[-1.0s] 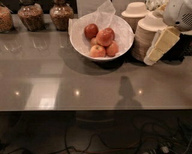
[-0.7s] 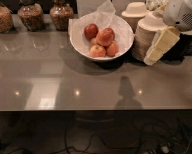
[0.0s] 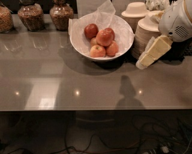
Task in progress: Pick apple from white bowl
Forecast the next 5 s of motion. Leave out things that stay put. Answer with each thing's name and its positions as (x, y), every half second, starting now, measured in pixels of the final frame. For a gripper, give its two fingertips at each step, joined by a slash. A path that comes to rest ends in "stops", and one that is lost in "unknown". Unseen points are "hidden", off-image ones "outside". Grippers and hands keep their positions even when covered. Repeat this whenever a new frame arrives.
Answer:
red apple: (104, 38) (104, 38) (104, 38) (104, 38) (104, 38) (104, 38) (104, 38) (104, 38) (103, 37) (106, 37) (109, 36)
robot gripper with yellow fingers: (139, 66)/(151, 18) (124, 63)/(143, 19) (114, 55)/(133, 19) (106, 50)/(124, 20) (99, 49)/(117, 23) (96, 49)/(112, 25) (96, 46)/(109, 28) (96, 44)/(106, 30) (95, 43)/(104, 30) (100, 43)/(107, 29) (104, 44)/(110, 27)

